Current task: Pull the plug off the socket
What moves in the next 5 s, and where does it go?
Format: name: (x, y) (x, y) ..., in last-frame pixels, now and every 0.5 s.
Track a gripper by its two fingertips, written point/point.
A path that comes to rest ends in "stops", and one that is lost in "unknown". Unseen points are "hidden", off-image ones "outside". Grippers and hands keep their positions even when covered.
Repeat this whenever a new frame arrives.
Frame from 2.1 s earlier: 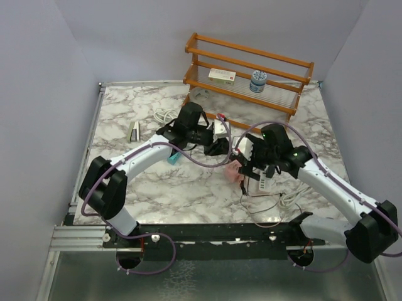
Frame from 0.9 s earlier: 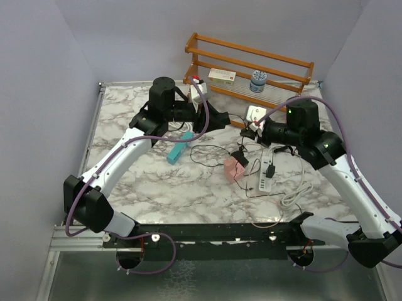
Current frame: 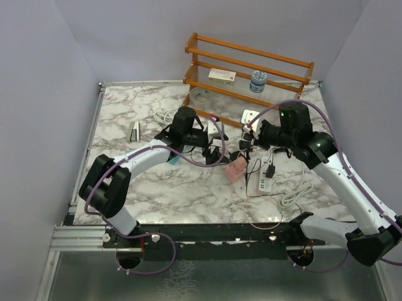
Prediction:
small black charger: (215, 157) hidden hidden hidden (187, 129) (157, 117) (124, 122) (114, 148) (127, 166) (126, 169) (124, 170)
small pink charger: hidden hidden (232, 162) (214, 140) (199, 110) (153, 85) (128, 97) hidden (115, 160) (119, 166) hidden
robot's left gripper: (229, 139)/(230, 160) (249, 144)/(248, 165) (246, 152)/(246, 153) (229, 124)/(229, 125) (218, 89)/(218, 91) (159, 52)/(162, 54) (107, 68)/(110, 69) (105, 118)/(106, 119) (118, 142)/(119, 143) (134, 151)/(148, 162) (142, 130)/(159, 145)
robot's right gripper: (244, 136)/(244, 136) (237, 139)/(237, 138) (236, 137)/(237, 136) (238, 149)/(247, 125) (247, 146)/(258, 121) (244, 143)/(256, 120) (242, 142)/(253, 120) (241, 151)/(251, 129) (241, 156)/(251, 136) (242, 160)/(252, 141) (245, 168)/(253, 148)

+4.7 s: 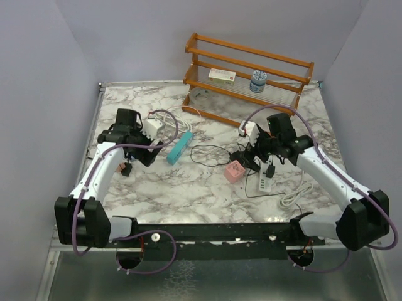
pink cube socket: (234, 171) (234, 171) (234, 171) (234, 171) hidden (218, 161) (217, 163) (217, 165) (217, 166) (216, 168) (215, 170)
large black power adapter: (239, 159) (239, 159) (239, 159) hidden hidden (225, 151) (227, 153) (227, 153) (227, 155) (226, 158) (226, 162)
small pink charger: (119, 167) hidden (107, 166) (107, 166) (107, 166) hidden (107, 166) stops
robot's left gripper: (137, 147)/(153, 160) (157, 127)/(173, 143) (212, 145)/(220, 163) (231, 161)/(240, 179) (232, 167)/(238, 179) (216, 155)/(222, 168) (218, 159)/(221, 173) (218, 158)/(220, 173) (216, 161)/(217, 176) (214, 163)/(214, 178) (214, 165)/(213, 180)
robot's right gripper: (244, 165)/(252, 145) (246, 168)/(254, 149) (248, 157)/(261, 144) (249, 156)/(261, 144) (248, 156)/(259, 144) (237, 146)/(247, 138) (230, 149)/(232, 147) (225, 158)/(225, 157) (224, 161)/(224, 162) (223, 164)/(223, 165) (223, 167)/(223, 168)

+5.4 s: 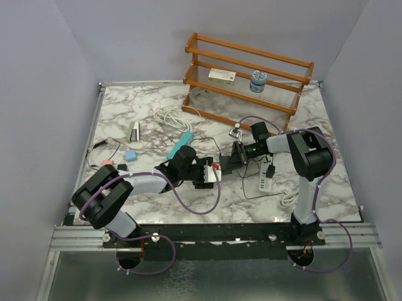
large black power adapter: (226, 164) (228, 165) (229, 163) (235, 161) (238, 152) (243, 126) (250, 105) (255, 107) (257, 108) (248, 104) (219, 108)
robot's left gripper: (214, 167)/(214, 182) (215, 167)/(215, 182) (217, 165)/(218, 180) (213, 168)/(214, 183) (213, 171)/(214, 186) (215, 167)/(218, 187) (229, 140)/(234, 162) (245, 159)/(250, 172) (230, 132)/(230, 132) (156, 57)/(156, 57) (99, 28)/(100, 28)
robot's right gripper: (224, 169)/(223, 170) (225, 170)/(225, 171) (227, 168)/(227, 168) (232, 166)/(232, 166) (235, 156)/(236, 154) (239, 135)/(241, 132) (246, 110)/(250, 105) (252, 113)/(257, 109) (255, 116)/(261, 111) (250, 105)/(255, 100) (217, 116)/(220, 110)

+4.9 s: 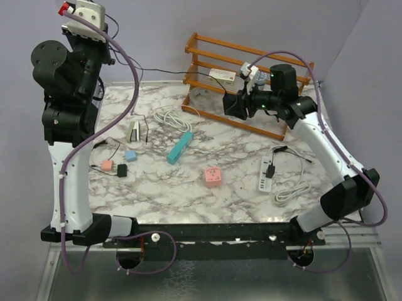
large black power adapter: (230, 104) (177, 126) (170, 135) (164, 143) (165, 144) (165, 144) hidden hidden hidden hidden hidden
robot's left gripper: (102, 24)/(103, 24) (116, 91)/(116, 91) (121, 138)/(121, 138) (127, 147)/(128, 148) (126, 142)/(142, 147) (146, 126)/(164, 138) (175, 133)/(188, 150) (177, 133)/(190, 150) (178, 133)/(190, 151) (185, 133)/(196, 151) (187, 134)/(198, 153)
robot's right gripper: (226, 112)/(230, 106) (174, 134)/(176, 129) (156, 151)/(159, 146) (156, 153)/(162, 143) (160, 137)/(167, 121) (210, 144)/(218, 127) (255, 165)/(266, 147) (266, 178)/(274, 160) (269, 179)/(273, 166) (263, 179)/(270, 165) (263, 171)/(271, 164)

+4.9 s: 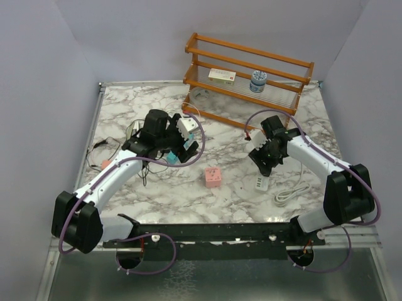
white power strip: (264, 173) (264, 172) (263, 171) (257, 172) (257, 172) (257, 171) (258, 169) (258, 167) stops
robot's left gripper: (187, 134)/(198, 152) (186, 133)/(197, 152) (191, 135)/(201, 155) (209, 142)/(216, 163) (234, 158)/(242, 175) (248, 165)/(256, 180) (249, 163)/(258, 178) stops
robot's right gripper: (262, 172)/(271, 164) (266, 170)/(273, 164) (262, 169)/(267, 163) (258, 170)/(262, 163) (257, 170)/(262, 164) (256, 167)/(262, 162) (256, 165)/(262, 160) (256, 164)/(262, 158) (258, 163)/(263, 157) (258, 161)/(264, 155) (260, 160)/(267, 154)

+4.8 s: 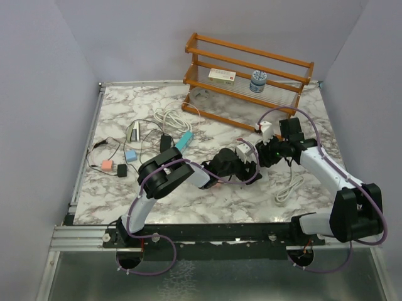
slim black plug: hidden hidden hidden hidden (239, 132) (234, 131) (230, 129) (225, 127) hidden hidden hidden
robot's left gripper: (250, 166)/(260, 176) (248, 162)/(260, 176) (247, 147)/(256, 161) (239, 117)/(244, 138) (237, 123)/(241, 145) (239, 122)/(244, 139) (241, 126)/(243, 135) (224, 123)/(227, 131) (184, 90)/(191, 98) (129, 96)/(138, 101) (122, 127)/(129, 131)
robot's right gripper: (258, 162)/(264, 156) (265, 144)/(272, 138) (265, 119)/(273, 111) (250, 129)/(253, 121) (238, 132)/(241, 126) (237, 132)/(240, 127) (236, 130)/(240, 125) (238, 133)/(249, 121) (244, 146)/(256, 132) (245, 158)/(256, 144) (245, 157)/(257, 143)

